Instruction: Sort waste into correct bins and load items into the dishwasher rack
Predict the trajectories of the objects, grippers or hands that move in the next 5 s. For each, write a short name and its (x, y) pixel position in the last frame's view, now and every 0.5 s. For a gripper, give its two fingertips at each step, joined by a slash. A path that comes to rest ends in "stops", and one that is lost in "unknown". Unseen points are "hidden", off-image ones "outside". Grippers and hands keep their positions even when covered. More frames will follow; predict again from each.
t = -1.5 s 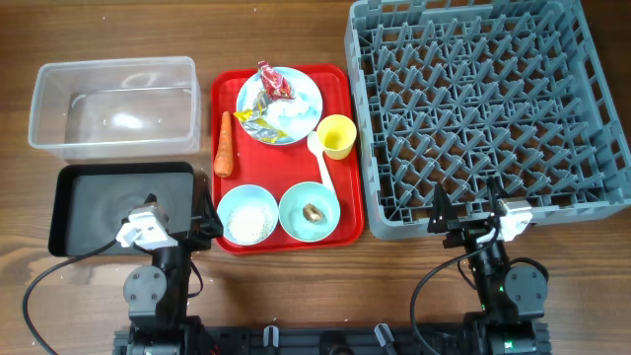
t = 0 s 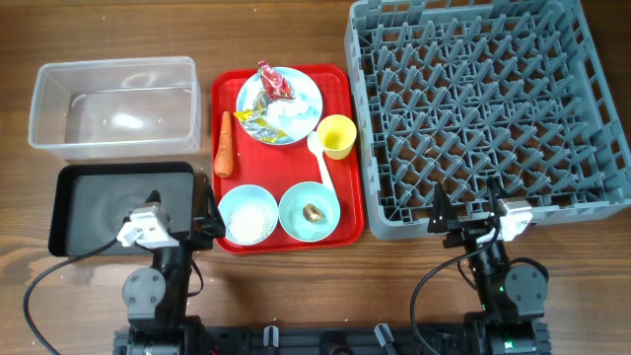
red wrapper: (275, 82) (275, 82) (275, 82) (278, 81) (282, 80) (266, 62) (234, 39) (270, 69) (270, 76) (227, 114) (212, 131)
yellow and silver wrapper: (259, 119) (259, 119) (259, 119) (266, 122) (278, 127) (271, 119) (250, 104) (268, 132) stops
robot's left gripper: (158, 191)/(206, 184) (142, 147)/(196, 138) (226, 76)/(273, 68) (259, 61)/(295, 56) (269, 91)/(293, 87) (285, 73)/(285, 73) (221, 44)/(221, 44) (272, 79)/(278, 77) (273, 66)/(273, 66) (174, 78)/(175, 77) (217, 104)/(243, 97)

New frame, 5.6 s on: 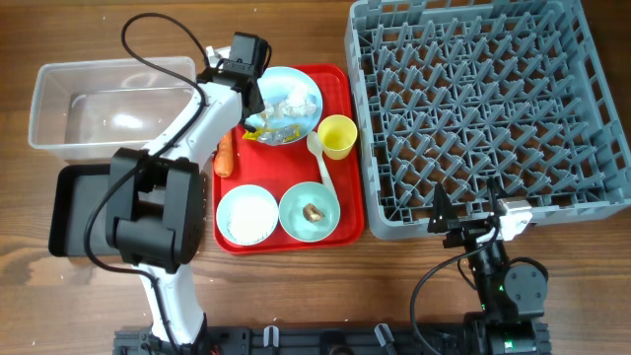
red wrapper: (218, 130) (219, 130) (219, 130) (219, 130) (218, 129) (212, 118) (154, 110) (87, 116) (103, 120) stops
robot's left gripper: (219, 106)/(241, 100) (221, 111)/(235, 108) (224, 109)/(224, 109) (214, 108)/(229, 105) (216, 108)/(225, 107) (219, 102)/(219, 102) (148, 61)/(148, 61) (95, 101)/(95, 101) (91, 98)/(114, 75) (212, 100)/(242, 89) (247, 136)/(271, 132)

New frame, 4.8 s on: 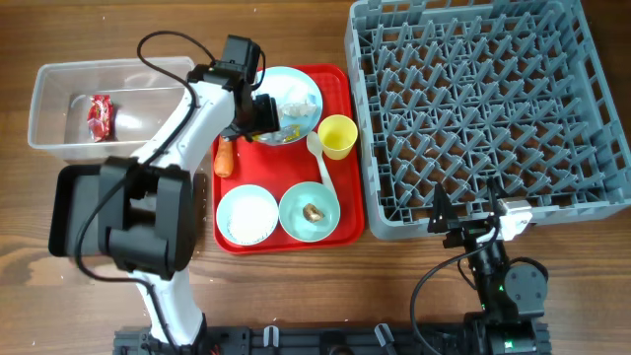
yellow and silver wrapper: (273, 134) (274, 122) (228, 85) (114, 77) (133, 132) stops
crumpled white napkin: (260, 105) (259, 104) (259, 104) (258, 104) (258, 104) (258, 104) (258, 104) (259, 104) (259, 104) (258, 103) (203, 95)
robot's left gripper: (244, 130)/(273, 125) (258, 134)/(260, 134) (246, 105)/(246, 105) (107, 100)/(107, 100) (95, 113)/(126, 87) (216, 65)/(247, 54) (252, 95)/(281, 85) (243, 97)/(265, 85) (244, 108)/(267, 93) (251, 112)/(265, 103) (246, 69)/(246, 69)

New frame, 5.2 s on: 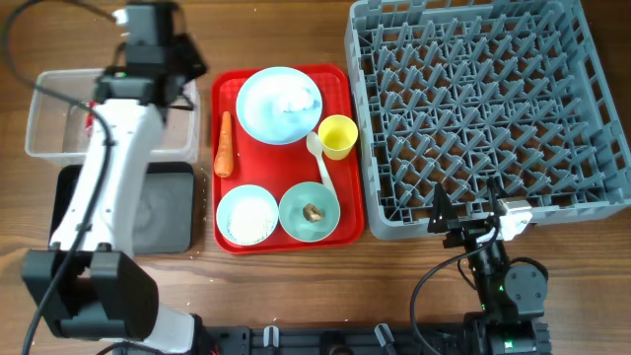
yellow and silver wrapper: (132, 131) (127, 131) (125, 129) (125, 129) (125, 129) (125, 129) (125, 129) (125, 129) (123, 125) (121, 122) (119, 120)
crumpled white napkin: (168, 91) (152, 125) (166, 124) stops
crumpled white tissue: (295, 98) (295, 98) (295, 98) (295, 98) (294, 98) (286, 93) (225, 80) (105, 102) (119, 117) (133, 133) (136, 136)
robot's left gripper: (184, 58)/(185, 58) (137, 119)/(175, 93) (210, 55)/(254, 41) (281, 90)/(318, 86) (277, 93)/(314, 89) (285, 101)/(304, 99) (230, 44)/(230, 44) (119, 104)/(138, 91) (110, 99)/(147, 73) (189, 92)/(227, 75) (240, 134)/(258, 129)

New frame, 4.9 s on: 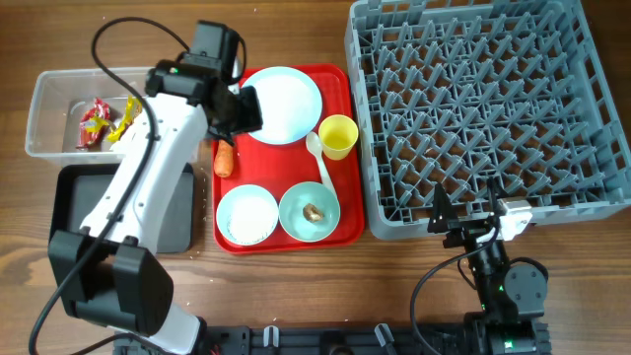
orange carrot: (224, 146) (224, 146) (224, 146) (225, 147) (231, 148) (232, 147) (227, 127) (187, 118) (118, 194) (123, 233) (122, 240)
robot's left gripper: (237, 125)/(256, 120) (225, 150)/(241, 147) (217, 137)/(236, 136) (217, 152)/(239, 151) (229, 152)/(247, 151) (228, 156)/(249, 154) (230, 142)/(245, 139) (188, 122)/(201, 113) (115, 201)/(121, 184) (130, 250)/(132, 235) (123, 252)/(125, 230)

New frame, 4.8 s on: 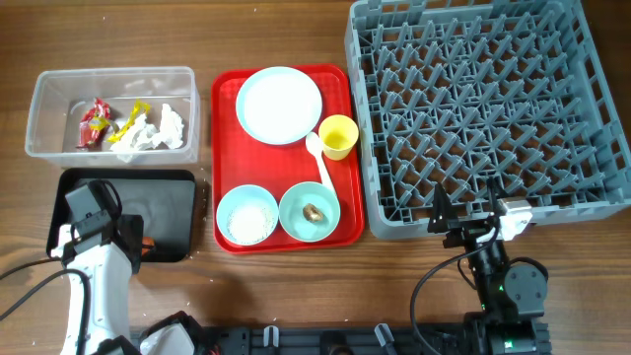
orange carrot: (121, 242) (122, 238) (120, 251) (113, 252) stops
blue bowl of rice: (247, 215) (247, 215) (247, 215) (247, 215) (247, 215) (247, 215) (247, 215) (247, 215) (247, 215) (240, 205) (237, 200)
robot's left gripper: (125, 256)/(127, 235) (122, 235)/(124, 216) (147, 183)/(147, 183) (201, 148)/(201, 148) (259, 181)/(263, 180) (259, 185)/(267, 182) (259, 192)/(266, 190) (262, 188)/(270, 182) (263, 197)/(273, 190) (263, 193)/(263, 193) (254, 188)/(267, 185)

